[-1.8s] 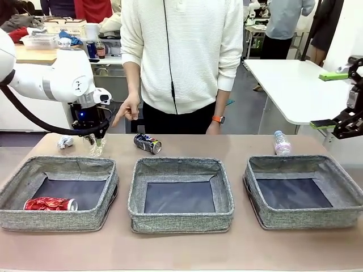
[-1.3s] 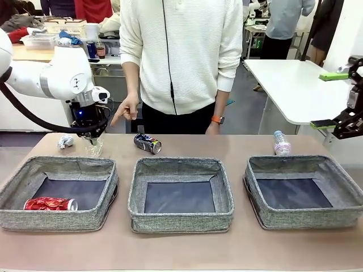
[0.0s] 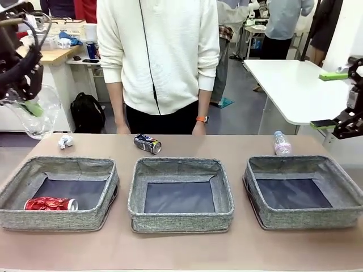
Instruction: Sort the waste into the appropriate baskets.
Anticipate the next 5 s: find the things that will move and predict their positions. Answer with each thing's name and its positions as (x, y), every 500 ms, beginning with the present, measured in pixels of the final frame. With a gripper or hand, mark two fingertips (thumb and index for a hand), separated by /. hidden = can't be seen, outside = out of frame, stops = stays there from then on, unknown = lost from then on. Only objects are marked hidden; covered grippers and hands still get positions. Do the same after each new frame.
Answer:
clear plastic cup: (34, 111) (52, 113) (157, 83) (178, 49) (168, 24) (180, 41) (179, 32) stops
hand on the left: (129, 138)/(124, 143) (132, 137)/(126, 143) (143, 136)/(138, 142) (148, 137)/(142, 142) stops
hand on the right: (193, 137)/(197, 142) (199, 137)/(203, 142) (209, 137)/(213, 143) (211, 137)/(215, 143) (211, 137)/(215, 143) (210, 137)/(214, 143) (209, 137)/(213, 142) (207, 134)/(210, 138) (213, 133)/(220, 137) (233, 134)/(248, 142) (252, 135)/(276, 147)
robot's left gripper: (38, 114)/(36, 115) (63, 117)/(61, 117) (200, 89)/(197, 90) (165, 7)/(163, 8) (173, 24)/(171, 24) (186, 47)/(184, 47) (186, 36)/(184, 37) stops

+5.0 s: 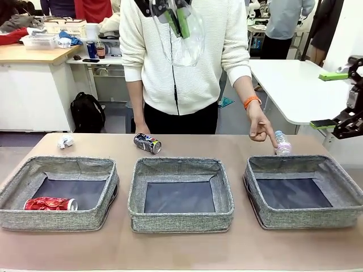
clear plastic cup: (179, 32) (216, 81) (253, 129) (284, 168) (290, 167) (296, 191) (301, 197) (302, 197) stops
hand on the left: (149, 135)/(143, 141) (149, 135)/(143, 141) (148, 135)/(143, 141) (148, 135)/(142, 141) (148, 135)/(142, 141) (148, 135)/(142, 141) (146, 135)/(141, 141) (139, 136)/(134, 141) (133, 136)/(128, 142) (132, 136)/(126, 142) (135, 136)/(129, 142)
hand on the right: (252, 135)/(276, 147) (253, 134)/(277, 146) (253, 133)/(277, 145) (254, 132)/(277, 144) (254, 130)/(277, 143) (254, 129)/(277, 142) (239, 121)/(255, 134) (215, 128)/(222, 136) (203, 136)/(207, 142) (199, 136)/(204, 141) (199, 135)/(204, 141)
robot's left gripper: (186, 37)/(184, 37) (209, 52)/(207, 53) (273, 132)/(271, 132) (291, 171)/(290, 171) (303, 165)/(288, 165) (307, 164)/(281, 164) (309, 156)/(274, 158) (256, 122)/(220, 128) (163, 87)/(134, 115) (116, 72)/(109, 117) (119, 73)/(111, 117)
robot's right gripper: (313, 124)/(320, 79) (321, 129)/(327, 85) outside outside outside outside outside outside (321, 128)/(322, 89) (272, 110)/(278, 67) (272, 109)/(278, 66)

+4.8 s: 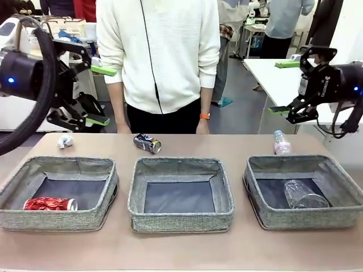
hand on the left: (130, 137)/(125, 142) (141, 136)/(136, 142) stops
hand on the right: (197, 135)/(201, 141) (202, 135)/(207, 141) (204, 135)/(209, 141) (226, 113)/(232, 120) (248, 118)/(268, 127) (249, 118)/(271, 127) stops
robot's right gripper: (271, 110)/(277, 67) (273, 109)/(279, 66) (273, 109)/(279, 66) (273, 109)/(279, 66) (273, 109)/(279, 66) (273, 109)/(279, 66) (271, 122)/(262, 91) (306, 118)/(280, 104) (329, 118)/(298, 107) (340, 120)/(308, 111) (330, 129)/(302, 121)

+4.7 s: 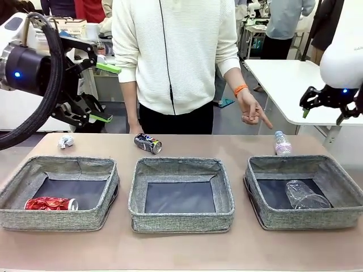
small water bottle with pink label: (282, 144) (282, 144) (282, 144) (282, 144) (282, 144) (282, 144) (285, 144) (287, 144) (291, 141) (304, 135) (314, 132)
hand on the left: (142, 136)/(137, 142) (142, 136)/(137, 142) (142, 136)/(137, 142) (142, 136)/(137, 142) (142, 136)/(137, 142) (143, 136)/(137, 142) (143, 136)/(138, 142) (144, 136)/(139, 142) (146, 136)/(141, 142) (151, 136)/(146, 141) (152, 136)/(147, 141)
hand on the right: (251, 119)/(272, 128) (252, 119)/(273, 128) (252, 118)/(273, 127) (251, 118)/(272, 127) (251, 118)/(272, 127) (251, 118)/(272, 128) (251, 118)/(273, 128) (252, 118)/(273, 128) (246, 122)/(264, 131) (230, 130)/(241, 137) (215, 136)/(219, 142)
robot's right gripper: (335, 123)/(305, 115) (326, 134)/(299, 126) (324, 135)/(297, 128) (316, 146)/(290, 140) (302, 142)/(279, 139) (298, 147)/(276, 145) (291, 150)/(283, 149) (289, 149)/(286, 149) (294, 146)/(291, 146) (307, 122)/(303, 121) (315, 141)/(311, 140)

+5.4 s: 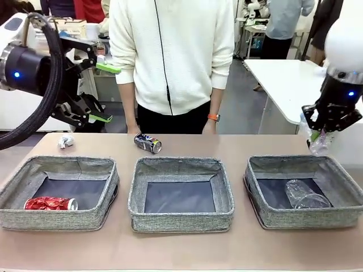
small water bottle with pink label: (316, 137) (269, 109) (212, 72) (211, 57) (211, 42) (211, 27) (211, 27) (211, 27) (211, 27) (211, 28) (237, 54)
hand on the left: (140, 137)/(135, 142) (132, 137)/(128, 143) (131, 137)/(126, 143) (136, 137)/(131, 143) (141, 137)/(136, 143) (146, 137)/(141, 143) (148, 137)/(143, 143) (150, 137)/(145, 143) stops
hand on the right: (203, 135)/(207, 141) (199, 136)/(203, 142) (200, 136)/(204, 142) (204, 136)/(208, 142) (208, 137)/(211, 143) (212, 137)/(215, 143) (211, 136)/(215, 142) (216, 128)/(219, 134) (232, 119)/(238, 129) (247, 122)/(268, 134) (254, 123)/(280, 137)
robot's right gripper: (318, 141)/(314, 141) (265, 110)/(260, 109) (214, 73)/(208, 71) (215, 29)/(208, 27) (214, 29)/(207, 27) (214, 29)/(207, 27) (214, 29)/(207, 27) (214, 29)/(207, 27) (214, 29)/(207, 27) (214, 29)/(207, 27) (239, 57)/(233, 56)

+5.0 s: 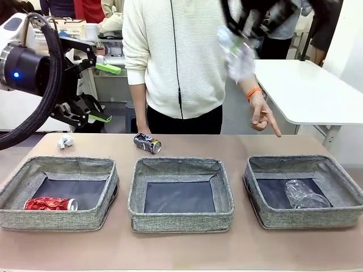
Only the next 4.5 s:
clear plastic cup: (306, 197) (306, 197) (306, 197) (306, 197) (311, 196) (313, 196) stops
small water bottle with pink label: (237, 54) (300, 149) (306, 169) (305, 168) (288, 182) (275, 194) stops
hand on the left: (151, 136)/(146, 142) (150, 136)/(145, 142) (150, 136)/(145, 142) (150, 136)/(145, 142) (150, 136)/(145, 142) (149, 136)/(143, 142) (142, 136)/(137, 142) (136, 136)/(131, 142) (140, 136)/(135, 142) (144, 136)/(139, 142)
hand on the right: (254, 123)/(280, 137) (254, 123)/(280, 137) (253, 123)/(279, 137) (253, 123)/(279, 137) (253, 123)/(279, 136) (244, 120)/(265, 132) (210, 117)/(213, 125) (208, 136)/(212, 142) stops
robot's right gripper: (239, 57)/(233, 56) (307, 156)/(301, 156) (310, 175)/(304, 175) (321, 172)/(292, 169) (317, 167)/(290, 164) (307, 158)/(273, 149) (244, 119)/(223, 89) (238, 95)/(244, 47) (238, 97)/(242, 49) (238, 97)/(242, 50)

